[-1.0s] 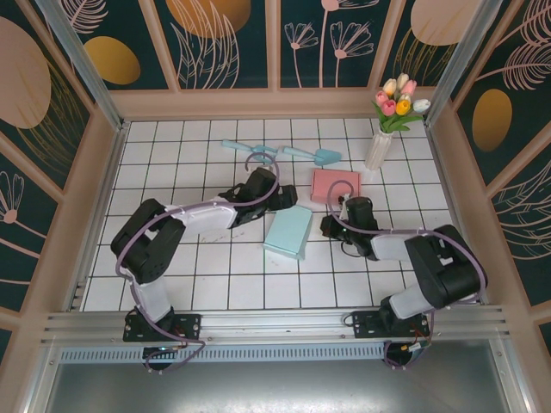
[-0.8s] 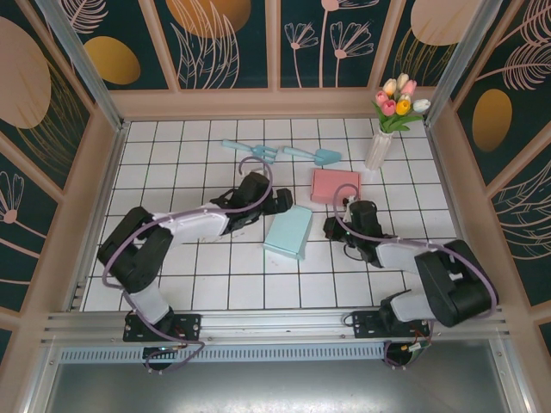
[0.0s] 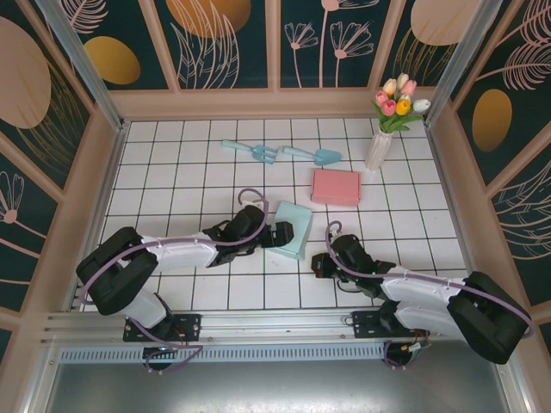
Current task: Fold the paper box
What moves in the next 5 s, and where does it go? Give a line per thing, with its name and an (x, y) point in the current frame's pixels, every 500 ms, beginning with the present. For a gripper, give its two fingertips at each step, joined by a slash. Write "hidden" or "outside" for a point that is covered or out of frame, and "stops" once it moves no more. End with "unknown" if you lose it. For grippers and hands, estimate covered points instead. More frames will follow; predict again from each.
robot's left gripper: (264, 232)/(289, 230) (263, 239)/(288, 237) (267, 243)/(292, 240) (272, 245)/(298, 244) (269, 240)/(297, 239) (251, 239)/(278, 234) (266, 251)/(290, 247) (271, 251)/(295, 246) (269, 246)/(293, 239) (260, 233)/(284, 223) (258, 228)/(280, 219)
robot's right gripper: (313, 261)/(313, 261) (309, 262)/(310, 262) (304, 260)/(304, 260) (303, 259)/(303, 259) (304, 258)/(304, 258) (315, 237)/(323, 238) (313, 208)/(328, 209) (296, 199)/(310, 197) (293, 203)/(307, 202) (299, 216)/(311, 216) (301, 218)/(309, 219)

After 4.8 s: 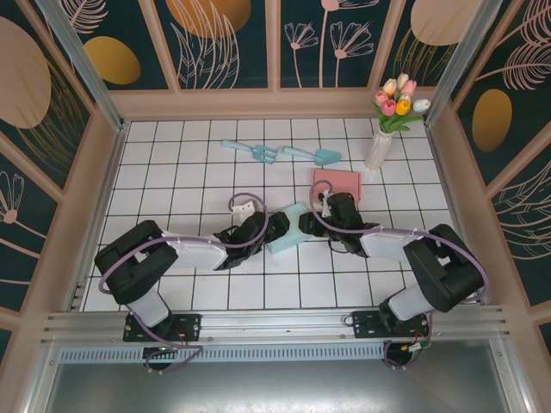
light blue paper box: (288, 228) (279, 219) (266, 194) (261, 192) stops
robot's left gripper: (259, 229)/(282, 218) (252, 217)/(271, 209) (241, 185)/(262, 178) (236, 183)/(262, 176) (220, 180)/(246, 170) (177, 175)/(205, 159) (123, 190)/(152, 171) (115, 212)/(142, 194) (142, 195)/(171, 188) (146, 188)/(176, 184) (146, 188)/(177, 184)
robot's right gripper: (301, 220)/(312, 221) (295, 213)/(303, 214) (282, 193)/(290, 193) (277, 189)/(286, 189) (284, 185)/(296, 185) (338, 163)/(356, 166) (401, 191)/(428, 207) (404, 191)/(428, 207) (391, 188)/(418, 199) (375, 183)/(404, 188) (371, 183)/(400, 186)

